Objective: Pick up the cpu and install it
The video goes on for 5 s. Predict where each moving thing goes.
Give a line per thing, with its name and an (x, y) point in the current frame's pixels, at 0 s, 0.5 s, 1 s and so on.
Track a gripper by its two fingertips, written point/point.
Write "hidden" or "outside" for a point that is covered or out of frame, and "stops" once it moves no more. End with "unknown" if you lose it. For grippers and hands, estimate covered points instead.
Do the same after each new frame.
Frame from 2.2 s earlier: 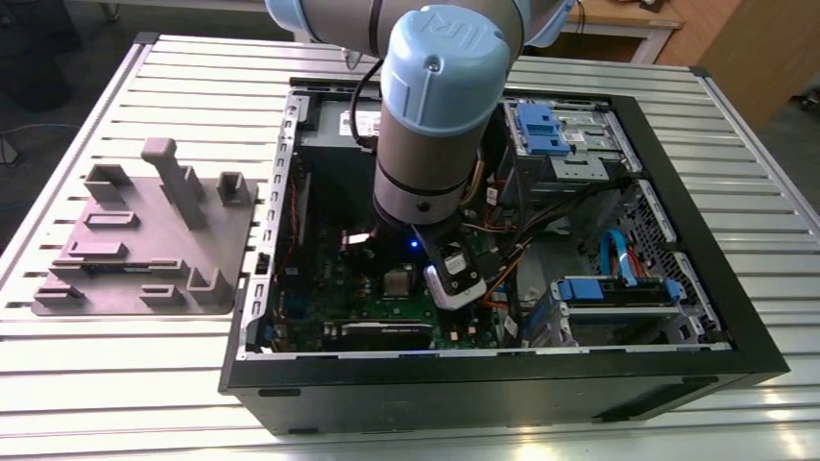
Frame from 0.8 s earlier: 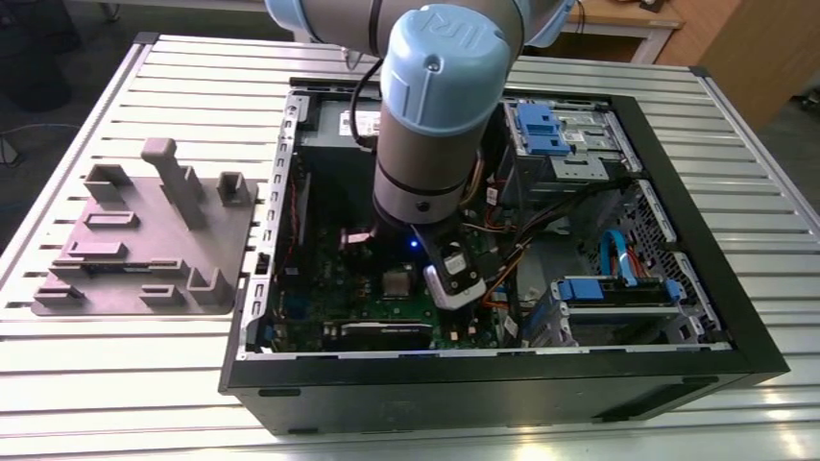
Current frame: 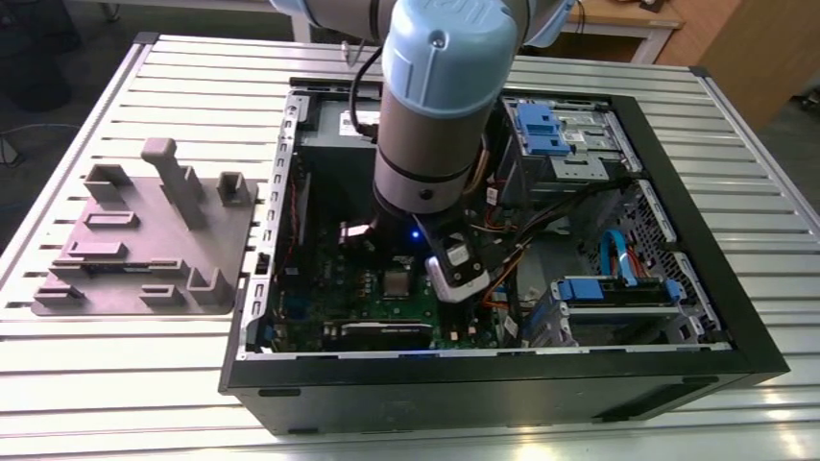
gripper: (419, 286)/(383, 285) (409, 284)/(393, 284) (401, 284)/(400, 284) (400, 284)/(400, 284) (400, 284)/(400, 284) (400, 284)/(400, 284) (399, 282)/(399, 282) (399, 275)/(399, 275) (401, 267)/(400, 267) stops

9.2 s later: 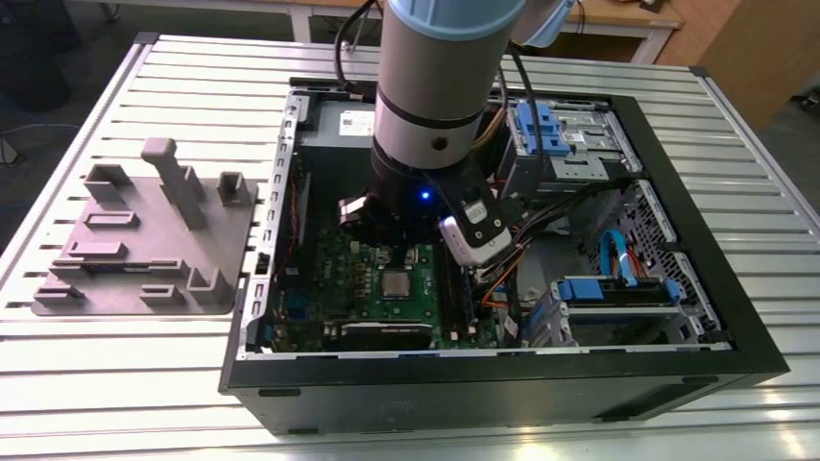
gripper: (401, 263)/(401, 263) (402, 259)/(401, 259) (403, 256)/(402, 256) (408, 257)/(407, 257) (418, 257)/(418, 257) (418, 257)/(418, 257) (418, 257)/(418, 257) (418, 257)/(418, 257) (418, 247)/(417, 247) (420, 246)/(419, 247) (426, 244)/(426, 244)

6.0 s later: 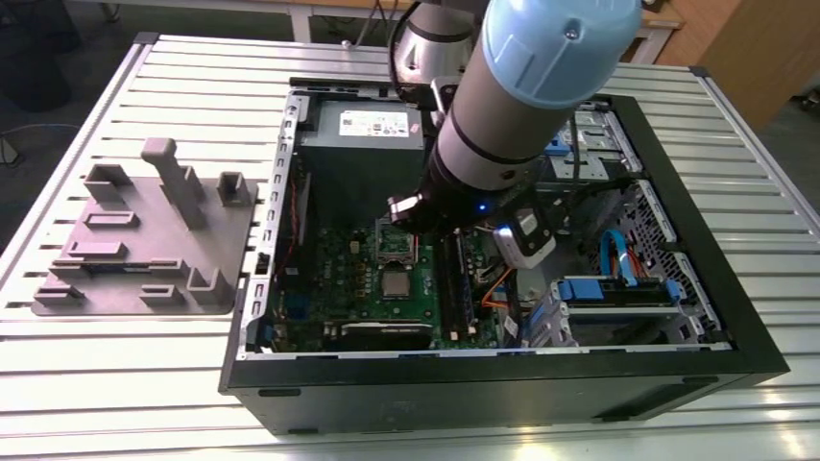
gripper: (435, 242)/(434, 242) (433, 245)/(433, 245) (441, 244)/(441, 244) (439, 244)/(439, 244) (437, 245)/(436, 246) (435, 241)/(435, 242) (434, 234)/(434, 234) (435, 230)/(434, 231) (434, 231)/(434, 231) (437, 221)/(436, 221) (436, 223)/(436, 223)

